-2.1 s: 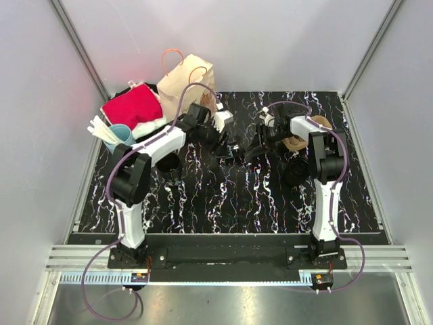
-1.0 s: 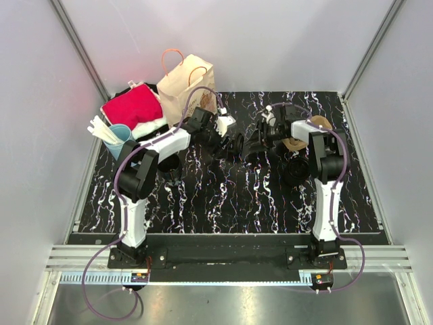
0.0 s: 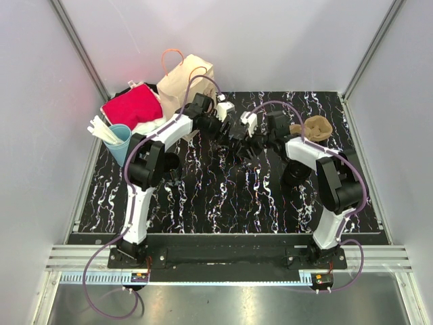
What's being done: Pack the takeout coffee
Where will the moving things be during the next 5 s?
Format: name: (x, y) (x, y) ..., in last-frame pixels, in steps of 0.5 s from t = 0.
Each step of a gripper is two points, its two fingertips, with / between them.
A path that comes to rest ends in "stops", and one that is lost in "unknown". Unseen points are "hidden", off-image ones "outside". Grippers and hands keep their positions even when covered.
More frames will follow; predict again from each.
black lidded coffee cup with lettering: (234, 142) (235, 141) (236, 141) (237, 140) (237, 137) (237, 140) (238, 133) stops
robot's left gripper: (220, 137)/(228, 144) (219, 137)/(227, 143) (218, 133)/(227, 139) (219, 135)/(228, 141) (220, 135)/(229, 140) (221, 135)/(230, 140) (222, 136)/(231, 141) (223, 136)/(231, 141) (223, 134)/(232, 139) stops
robot's right gripper: (238, 154)/(243, 145) (240, 136)/(250, 129) (244, 122)/(252, 122) (245, 136)/(253, 137) (244, 129)/(253, 129) (243, 138)/(252, 139) (243, 137)/(252, 139) (243, 128)/(252, 128) (244, 130)/(254, 129) (245, 130)/(253, 128) (244, 129)/(249, 128)

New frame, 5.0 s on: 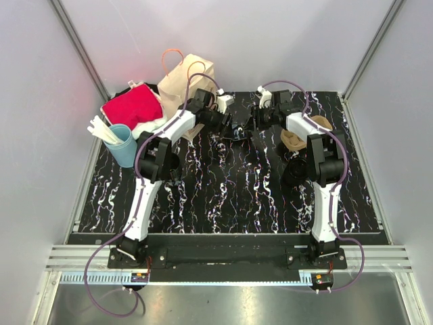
black lidded coffee cup with lettering: (240, 131) (242, 131) (251, 125) (257, 140) (255, 156) stops
robot's left gripper: (226, 132)/(234, 137) (226, 136)/(234, 141) (225, 134)/(233, 138) (218, 144)/(225, 148) (215, 151)/(222, 156) (214, 150)/(221, 155) (214, 151)/(221, 156) (217, 150)/(224, 155) (239, 127)/(248, 137) (242, 138)/(252, 147) (242, 144)/(251, 152)
robot's right gripper: (245, 129)/(249, 129) (247, 129)/(253, 127) (255, 125)/(261, 120) (264, 145)/(268, 138) (259, 158)/(261, 150) (254, 163)/(256, 155) (252, 165)/(255, 151) (245, 155)/(256, 135) (265, 141)/(280, 133) (258, 147)/(269, 144) (258, 150)/(265, 149)

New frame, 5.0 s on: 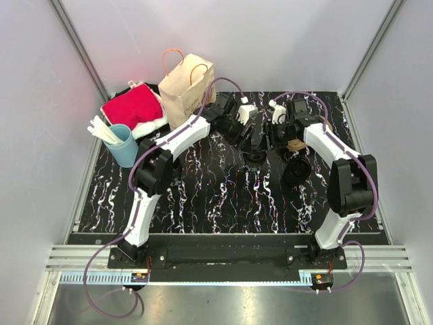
black lidded coffee cup with lettering: (254, 158) (254, 158) (254, 158) (254, 158) (255, 158) (255, 158) (255, 158) (255, 158) (251, 158) (248, 153) (240, 150)
robot's left gripper: (242, 145)/(251, 152) (243, 145)/(252, 153) (244, 146)/(252, 154) (244, 146)/(253, 154) (238, 138)/(248, 147) (233, 145)/(241, 154) (245, 143)/(250, 151) (248, 146)/(252, 152) (245, 152)/(249, 157) (244, 142)/(250, 147) (242, 136)/(251, 141)
robot's right gripper: (258, 150)/(265, 149) (262, 150)/(263, 150) (258, 152)/(264, 151) (256, 152)/(269, 148) (261, 160)/(272, 151) (265, 168)/(269, 161) (261, 175)/(264, 172) (263, 178)/(267, 175) (259, 167)/(265, 165) (259, 161)/(265, 159) (258, 154)/(265, 151)

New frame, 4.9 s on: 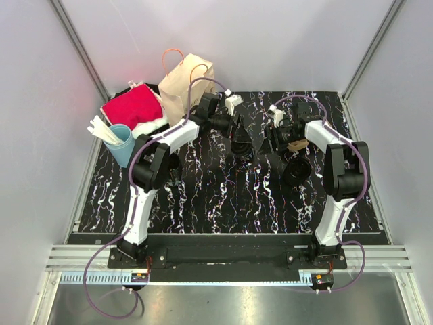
black lidded coffee cup with lettering: (242, 149) (229, 153) (225, 152) (225, 154) (224, 154) (221, 153) (221, 154) (221, 154) (221, 156) (221, 156) (223, 151)
robot's left gripper: (242, 135)/(251, 140) (239, 136)/(250, 140) (226, 126)/(236, 133) (212, 107)/(222, 120) (208, 123)/(218, 133) (206, 124)/(217, 134) (200, 134)/(210, 142) (205, 141)/(213, 148) (208, 147)/(216, 154) stops
robot's right gripper: (258, 154)/(265, 151) (256, 151)/(265, 147) (257, 151)/(265, 139) (240, 143)/(241, 125) (236, 158)/(233, 139) (228, 161)/(224, 143) (223, 159)/(220, 142) (221, 162)/(219, 146) (220, 164)/(217, 150) stops

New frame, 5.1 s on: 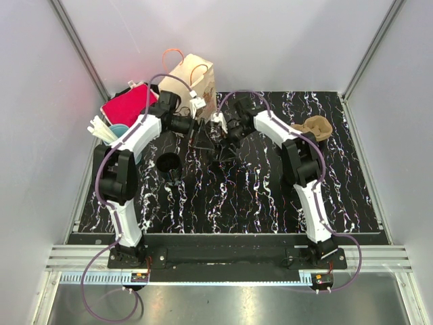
black lidded coffee cup with lettering: (223, 150) (231, 140) (238, 140) (240, 141) (240, 141) (241, 141) (239, 141) (234, 148) (230, 155) stops
robot's left gripper: (207, 140)/(214, 147) (208, 124)/(213, 131) (222, 127)/(226, 134) (228, 130)/(230, 134) (230, 134)/(231, 136) (232, 138)/(232, 138) (229, 135)/(229, 135) (221, 140)/(221, 140) (224, 148)/(224, 148) (222, 145)/(226, 149) (222, 139)/(231, 147)
robot's right gripper: (220, 160)/(220, 149) (237, 147)/(236, 136) (243, 154)/(239, 141) (243, 154)/(239, 141) (244, 155)/(241, 142) (244, 154)/(241, 142) (245, 153)/(242, 137) (254, 146)/(260, 133) (255, 147)/(266, 138) (257, 154)/(268, 146) (249, 156)/(258, 151)

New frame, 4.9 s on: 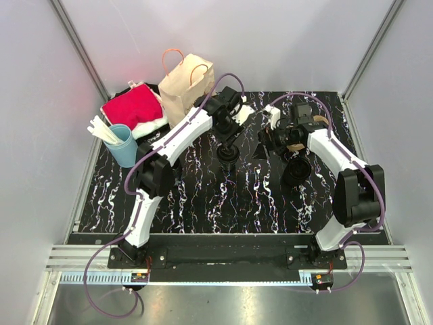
robot's right gripper: (252, 158)/(263, 150) (242, 156)/(248, 155) (236, 154)/(240, 155) (236, 154)/(239, 156) (236, 154)/(238, 156) (236, 155)/(238, 156) (236, 156)/(237, 156) (234, 156)/(235, 156) stops

